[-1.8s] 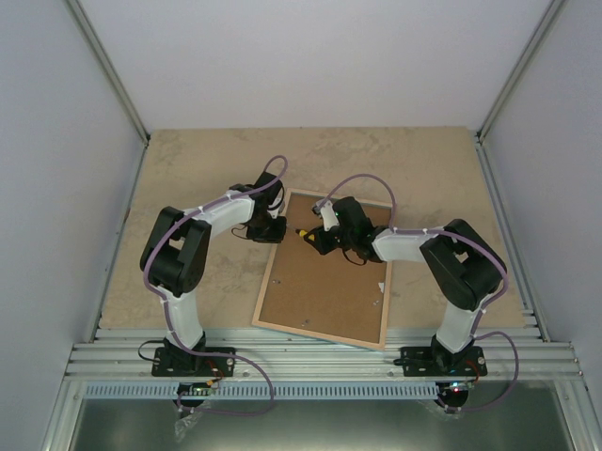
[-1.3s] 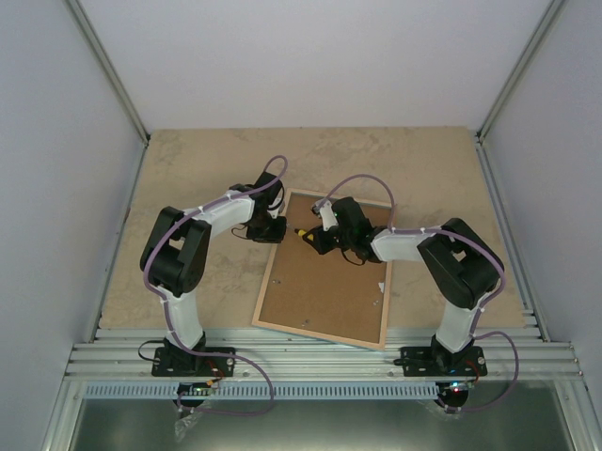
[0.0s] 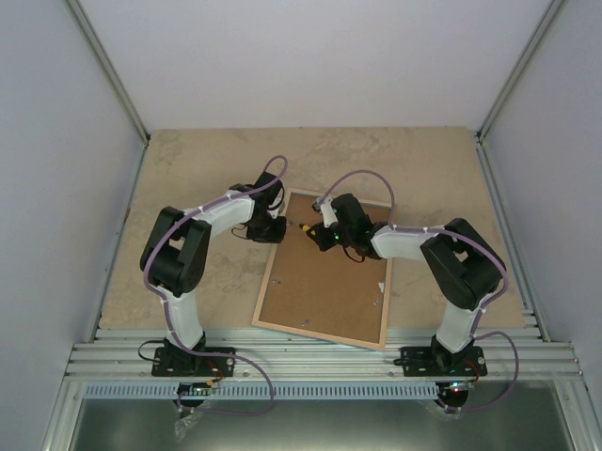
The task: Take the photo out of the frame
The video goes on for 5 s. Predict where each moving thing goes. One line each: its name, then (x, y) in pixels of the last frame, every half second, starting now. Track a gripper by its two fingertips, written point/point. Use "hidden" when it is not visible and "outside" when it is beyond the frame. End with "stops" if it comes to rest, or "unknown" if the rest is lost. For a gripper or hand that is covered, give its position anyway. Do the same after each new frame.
blue wooden picture frame: (331, 262) (331, 262) (331, 262) (322, 262) (317, 260) (317, 260) (317, 260) (322, 258) (335, 246) (342, 241) (344, 250)
brown backing board: (331, 262) (331, 262) (331, 262) (322, 262) (317, 260) (317, 260) (317, 260) (322, 258) (335, 246) (342, 241) (344, 250)
yellow screwdriver: (308, 229) (310, 229) (314, 229) (323, 222) (326, 220) (327, 219) (327, 218) (327, 218) (326, 219) (323, 221) (316, 224)
robot's left gripper: (274, 241)/(279, 241) (274, 241)/(279, 241) (273, 242)/(278, 242) (259, 264)/(263, 262) (251, 233)/(271, 227) (267, 195)/(288, 200) (278, 197)/(298, 206) (284, 199)/(295, 204) (278, 204)/(284, 206) (270, 220)/(276, 221) (268, 239)/(274, 239)
robot's right gripper: (308, 233)/(312, 230) (309, 235)/(314, 233) (318, 229)/(323, 227) (326, 224)/(330, 222) (327, 223)/(332, 221) (328, 221)/(333, 220) (328, 222)/(333, 220) (327, 222)/(332, 220) (327, 223)/(331, 221) (325, 225)/(329, 223) (317, 228)/(321, 226)

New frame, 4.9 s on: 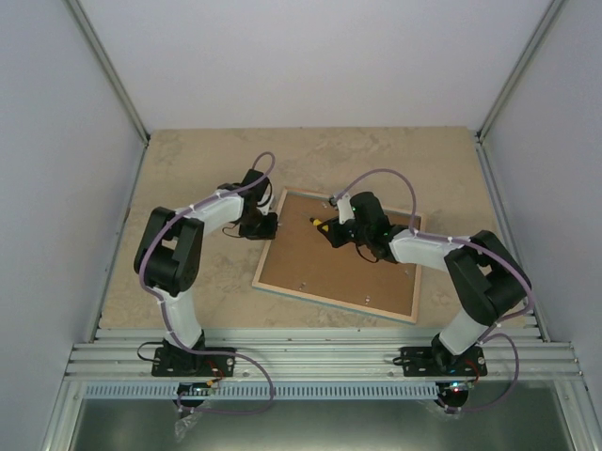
yellow screwdriver: (318, 224) (306, 229) (300, 232) (299, 233) (298, 235) (298, 236) (298, 237) (300, 238) (320, 226) (370, 207) hidden
robot's left gripper: (268, 238)/(274, 238) (271, 243)/(277, 243) (271, 243)/(277, 243) (271, 243)/(277, 243) (270, 243)/(276, 243) (269, 242)/(275, 242) (268, 242)/(274, 242) (266, 241)/(272, 241) (251, 239)/(264, 238) (217, 206)/(249, 200) (176, 202)/(214, 191)
robot's right gripper: (319, 227)/(323, 225) (304, 233)/(308, 230) (300, 236)/(304, 233) (300, 237)/(304, 234) (299, 239)/(303, 236) (299, 240)/(303, 237) (300, 240)/(304, 237) (302, 239)/(306, 236) (317, 231)/(321, 229) (379, 210)/(385, 210) (442, 222)/(448, 225)

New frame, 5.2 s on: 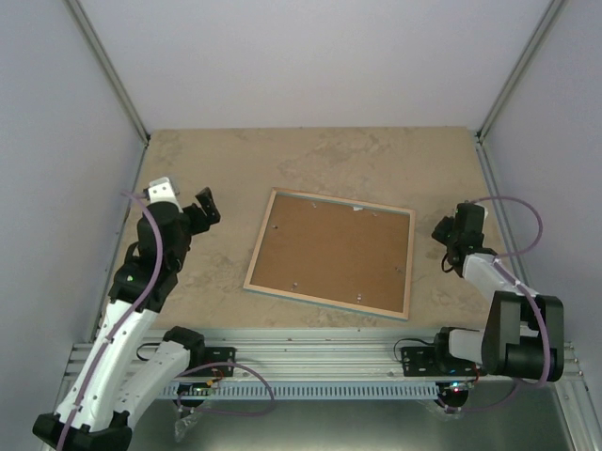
blue wooden picture frame: (333, 249) (333, 249) (333, 249) (333, 249) (332, 249) (332, 240) (326, 226) (326, 226) (326, 226) (325, 226) (320, 223)
brown backing board: (333, 249) (333, 249) (333, 249) (333, 249) (332, 249) (332, 240) (326, 226) (326, 226) (326, 226) (325, 226) (320, 223)
robot's left gripper: (170, 203)/(209, 190) (168, 205)/(205, 191) (173, 205)/(210, 192) (193, 207)/(229, 197) (206, 213)/(241, 205) (218, 222)/(252, 216) (231, 228)/(263, 223) (239, 235)/(264, 232) (246, 242)/(261, 240) (251, 239)/(256, 238) (243, 233)/(248, 233)
robot's right gripper: (448, 225)/(453, 228) (453, 234)/(458, 237) (449, 237)/(457, 242) (435, 234)/(448, 240) (402, 255)/(414, 258) (405, 248)/(410, 249) (396, 223)/(401, 223) (379, 216)/(394, 216) (353, 234)/(371, 229) (333, 248)/(350, 238) (312, 278)/(328, 257)

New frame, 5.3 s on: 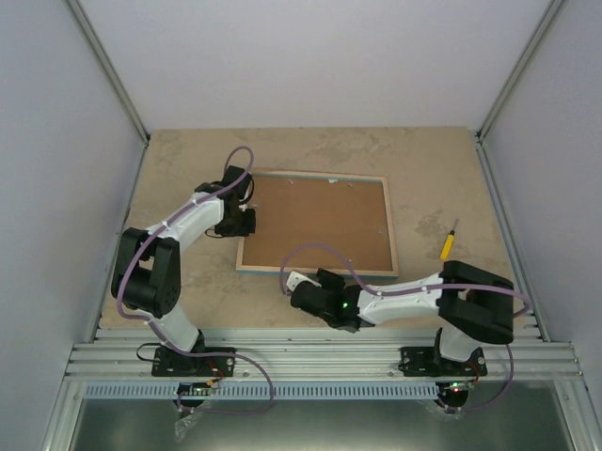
blue wooden picture frame: (317, 222) (316, 221) (315, 219) (315, 214) (317, 206) (304, 194) (291, 181) (284, 185) (284, 210) (281, 229) (272, 233)
brown backing board: (317, 222) (316, 221) (315, 219) (315, 214) (318, 208) hidden hidden hidden hidden (280, 233) (274, 238)
sunflower photo with white border: hidden hidden hidden hidden hidden hidden hidden (284, 183) (284, 211) (281, 231) (272, 236)
robot's left gripper: (240, 231)/(245, 231) (239, 230)/(244, 230) (238, 229)/(244, 228) (227, 220)/(241, 217) (174, 204)/(202, 185) (174, 202)/(202, 182) (175, 201)/(202, 182) (176, 201)/(203, 182) (179, 202)/(205, 183) (185, 205)/(210, 186) (190, 207)/(215, 189)
robot's right gripper: (311, 291)/(320, 270) (310, 275)/(316, 259) (309, 261)/(311, 253) (309, 253)/(310, 246) (312, 236)/(314, 230) (304, 214)/(310, 206) (307, 195)/(315, 189) (320, 188)/(326, 185) (328, 210)/(332, 211) (324, 230)/(328, 233) (316, 228)/(319, 232)

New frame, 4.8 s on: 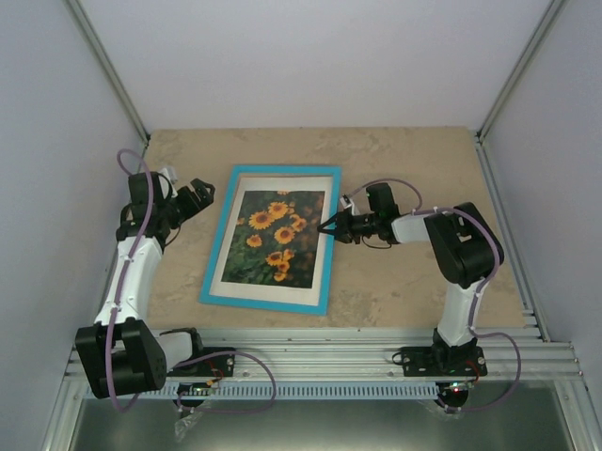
robot's left gripper: (188, 206)/(213, 187) (192, 208)/(216, 190) (194, 209)/(218, 191) (194, 211)/(218, 193) (190, 223)/(217, 206) (191, 234)/(221, 221) (199, 238)/(223, 229) (206, 238)/(217, 235) stops
robot's right gripper: (319, 230)/(322, 233) (312, 227)/(316, 230) (309, 230)/(315, 234) (315, 223)/(327, 225) (316, 226)/(332, 224) (312, 223)/(328, 219) (315, 227)/(329, 223) (314, 228)/(325, 225) (316, 223)/(324, 222) stops

